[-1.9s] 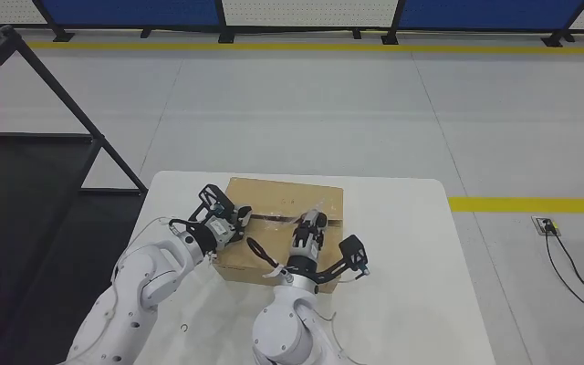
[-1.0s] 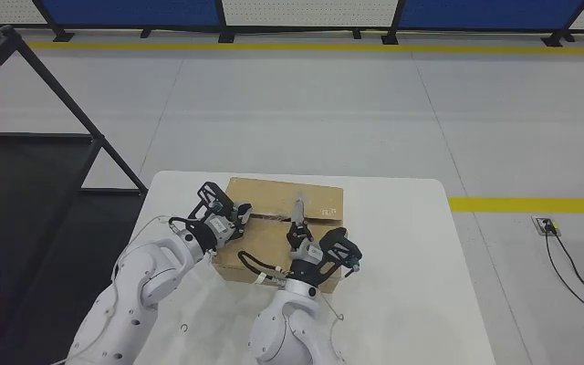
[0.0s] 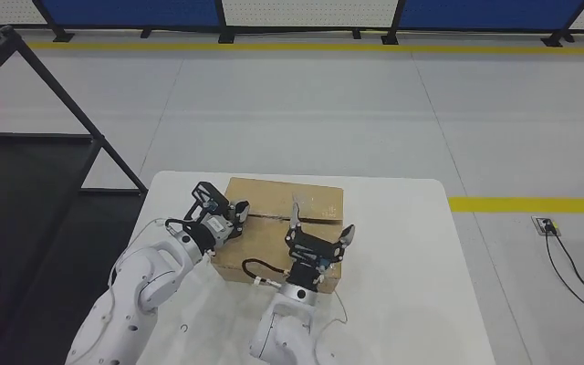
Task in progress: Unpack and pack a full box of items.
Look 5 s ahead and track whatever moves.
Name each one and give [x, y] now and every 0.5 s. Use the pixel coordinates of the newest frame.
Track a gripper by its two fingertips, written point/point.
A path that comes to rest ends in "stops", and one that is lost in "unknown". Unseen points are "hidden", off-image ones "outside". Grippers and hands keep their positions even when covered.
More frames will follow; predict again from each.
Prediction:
clear tape strip: [279, 217] [280, 217] [281, 218] [282, 218] [283, 219] [283, 221] [284, 221] [285, 222] [287, 223] [291, 224] [296, 224]
robot's left gripper: [250, 204]/[250, 204] [250, 204]/[250, 204] [250, 204]/[250, 204] [249, 203]/[249, 204] [248, 203]/[248, 204] [247, 198]/[247, 198] [267, 208]/[267, 208] [272, 213]/[272, 213] stops
robot's right gripper: [290, 204]/[353, 227] [284, 208]/[346, 212] [300, 216]/[356, 207] [303, 221]/[352, 209] [302, 220]/[353, 212] [307, 225]/[355, 214] [305, 228]/[348, 213] [305, 224]/[346, 205] [304, 226]/[346, 207] [323, 229]/[364, 209] [327, 226]/[373, 209]

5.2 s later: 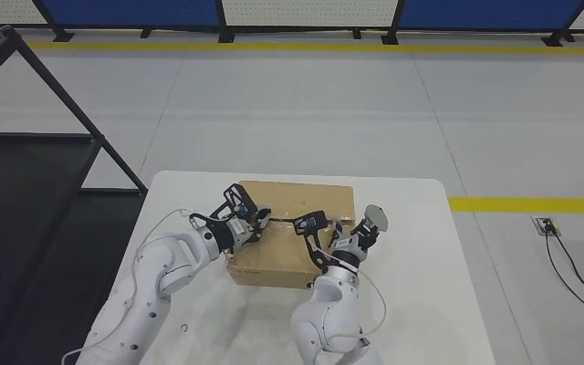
brown cardboard box: [292, 235] [292, 235] [298, 236] [298, 236] [298, 236] [298, 236] [298, 236] [298, 236] [303, 239] [308, 241] [310, 242]
clear tape strip: [298, 224] [300, 224] [307, 226] [307, 226] [307, 226] [307, 226] [307, 226] [307, 226] [311, 229] [316, 232] [318, 233]
robot's left gripper: [271, 211]/[272, 212] [271, 212]/[271, 212] [272, 212]/[273, 213] [277, 199]/[278, 199] [310, 211]/[310, 212] [305, 201]/[319, 222] [319, 220]/[319, 220] [322, 224]/[322, 224] stops
robot's right gripper: [334, 225]/[381, 209] [336, 225]/[392, 214] [337, 231]/[401, 223] [334, 234]/[396, 224] [333, 226]/[395, 217] [334, 223]/[396, 214] [336, 224]/[397, 214] [335, 226]/[396, 214] [342, 236]/[403, 222] [344, 241]/[408, 227] [343, 245]/[407, 229]

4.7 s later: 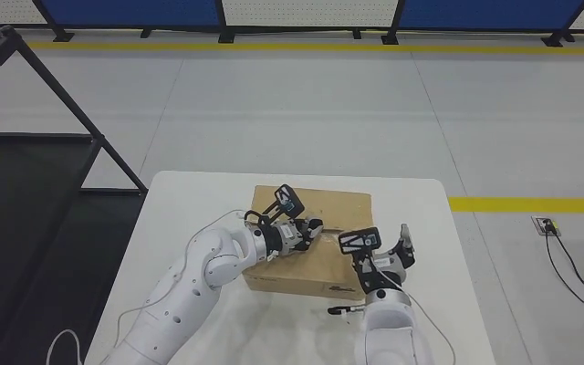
robot's left gripper: [323, 225]/[323, 225] [323, 225]/[323, 226] [324, 224]/[324, 225] [327, 220]/[327, 221] [324, 203]/[324, 203] [268, 172]/[269, 172] [245, 177]/[245, 177] [240, 177]/[240, 177] [229, 177]/[230, 177] [222, 180]/[223, 180] [217, 183]/[217, 183]
robot's right gripper: [346, 242]/[409, 228] [344, 245]/[408, 230] [352, 251]/[417, 237] [366, 248]/[437, 240] [355, 238]/[423, 230] [346, 224]/[351, 222] [355, 218]/[356, 218] [351, 214]/[351, 214] [331, 215]/[331, 215] [312, 218]/[313, 218] [300, 216]/[301, 216]

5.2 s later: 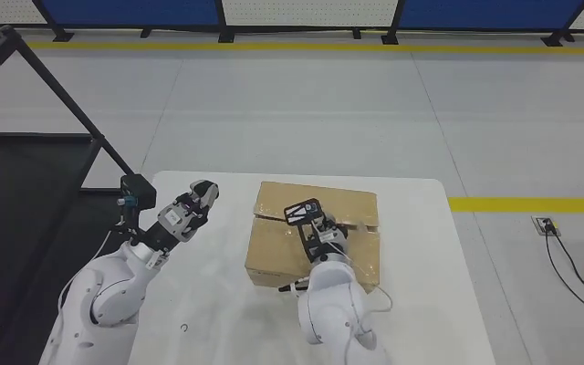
robot's left gripper: [216, 183]/[216, 183] [218, 183]/[219, 183] [222, 182]/[223, 182] [223, 181]/[223, 182] [226, 181]/[227, 181] [231, 182]/[231, 183] [225, 184]/[226, 184] [223, 183]/[223, 184] [217, 181]/[217, 181] [213, 180]/[213, 180] [192, 179]/[193, 179]
robot's right gripper: [322, 217]/[323, 217] [363, 220]/[364, 220] [371, 214]/[371, 214] [365, 213]/[365, 213] [369, 210]/[370, 210] [364, 222]/[365, 223] [356, 217]/[357, 218] [354, 214]/[354, 214] [338, 216]/[339, 216] [313, 218]/[313, 219] [285, 221]/[285, 222]

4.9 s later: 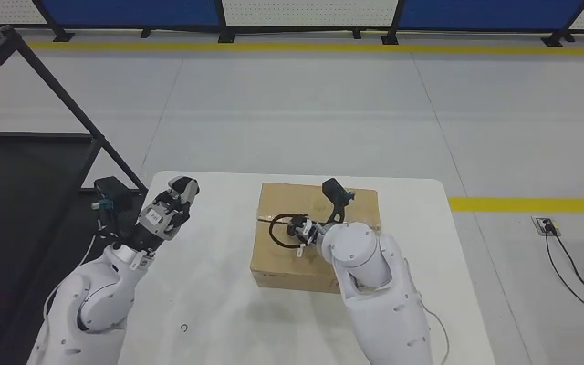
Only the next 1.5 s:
robot's left gripper: [195, 178]/[195, 178] [187, 181]/[188, 181] [181, 175]/[182, 176] [149, 159]/[187, 181]
robot's right gripper: [289, 221]/[289, 221] [281, 214]/[281, 215] [385, 196]/[385, 196] [444, 195]/[438, 227]

